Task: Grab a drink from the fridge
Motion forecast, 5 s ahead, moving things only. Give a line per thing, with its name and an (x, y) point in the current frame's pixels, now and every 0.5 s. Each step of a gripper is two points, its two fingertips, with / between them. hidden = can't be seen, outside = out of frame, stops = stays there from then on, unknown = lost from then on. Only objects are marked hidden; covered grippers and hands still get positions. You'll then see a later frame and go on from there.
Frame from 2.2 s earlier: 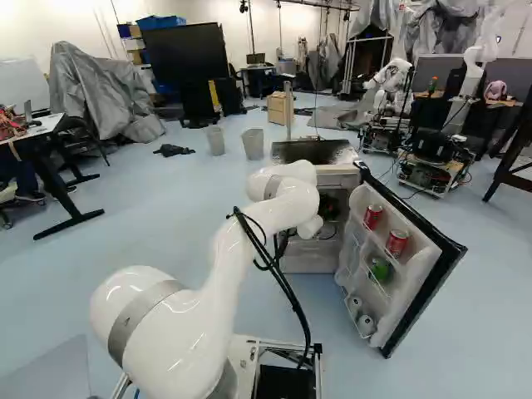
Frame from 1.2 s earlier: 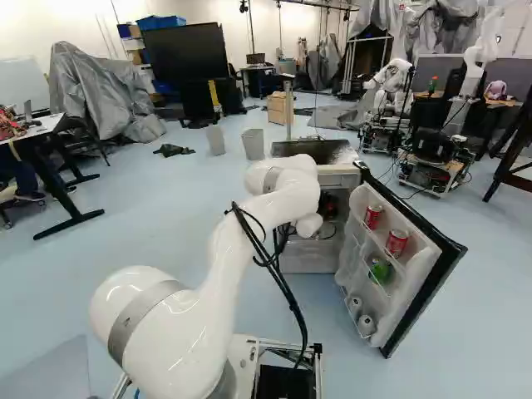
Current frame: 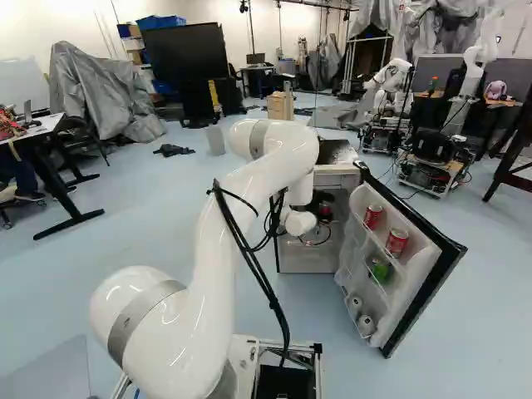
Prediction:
red soda can: (325, 214) (319, 214) (313, 214) (306, 213) (300, 209) (300, 202) (301, 194) (300, 186) (298, 179) (296, 170) (293, 159)
robot gripper: (318, 213)/(332, 214) (311, 213)/(327, 214) (305, 214)/(322, 214) (298, 211)/(316, 212) (292, 209)/(310, 209) (292, 201)/(311, 202) (292, 194)/(312, 194) (291, 186)/(310, 187) (289, 178)/(308, 179) (287, 170)/(306, 170) (284, 157)/(304, 158)

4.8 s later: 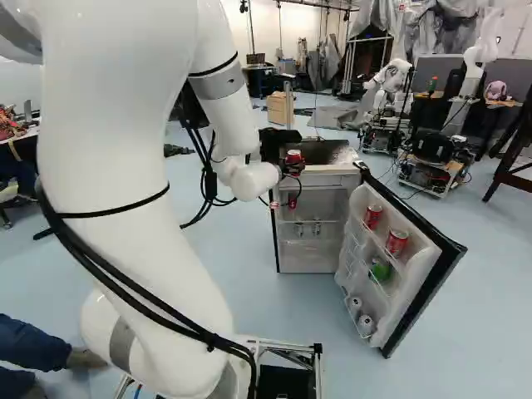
red soda can: (293, 163) (292, 152) (292, 150) (292, 151) (292, 151) (293, 153) (293, 153) (293, 153) (293, 153) hidden hidden
robot gripper: (284, 162)/(304, 163) (283, 150)/(303, 150) (283, 150)/(303, 150) (284, 150)/(302, 150) (284, 150)/(302, 150) (284, 152)/(302, 152) (280, 152)/(307, 152) (279, 152)/(312, 152) (290, 152)/(324, 155) (310, 156)/(341, 163) (329, 163)/(354, 174)

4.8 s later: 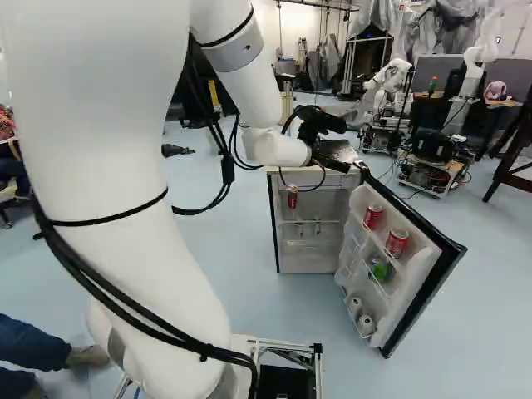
robot gripper: (323, 160)/(351, 170) (338, 167)/(360, 181) (350, 172)/(368, 188) (364, 175)/(378, 193) (387, 180)/(391, 194) (401, 177)/(403, 192) (415, 175)/(414, 190) (424, 178)/(419, 191) (429, 179)/(421, 193) (436, 182)/(430, 196) (442, 187)/(437, 200)

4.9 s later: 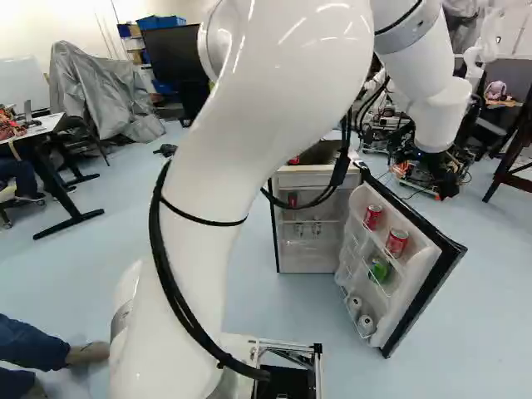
black mini fridge door with white shelves: (396, 259) (396, 259) (396, 259) (396, 259) (396, 259) (391, 261) (369, 261) (347, 257) (327, 252) (320, 244) (317, 236)
robot gripper: (441, 185)/(437, 199) (443, 191)/(438, 206) (444, 197)/(439, 213) (443, 202)/(439, 219) (437, 204)/(433, 222) (425, 206)/(422, 224) (403, 205)/(411, 223) (380, 206)/(399, 223) (359, 208)/(387, 224) (351, 214)/(383, 233) (343, 221)/(387, 244)

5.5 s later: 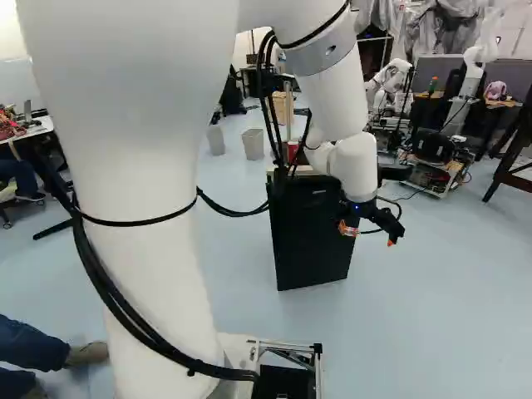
robot gripper: (342, 226)/(390, 244) (335, 221)/(382, 234) (324, 212)/(368, 221) (314, 204)/(354, 207) (301, 204)/(341, 206) (290, 207)/(331, 209) (278, 204)/(319, 205) (276, 201)/(315, 202) (276, 198)/(314, 199) (276, 195)/(313, 196) (277, 193)/(313, 194)

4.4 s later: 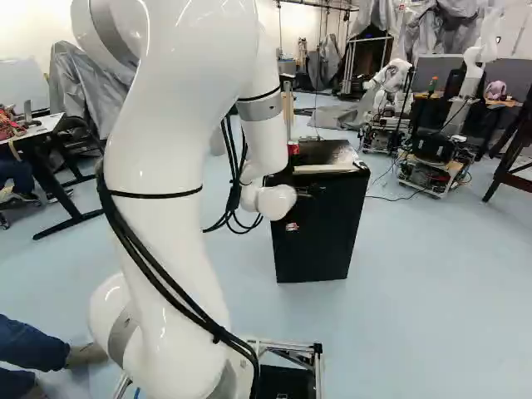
robot gripper: (276, 195)/(313, 196) (277, 194)/(313, 194) (277, 192)/(313, 193) (278, 190)/(313, 191) (277, 191)/(312, 192) (276, 192)/(312, 193) (276, 192)/(312, 193) (276, 191)/(312, 192) (274, 192)/(310, 194) (276, 175)/(311, 175) (276, 161)/(309, 161)

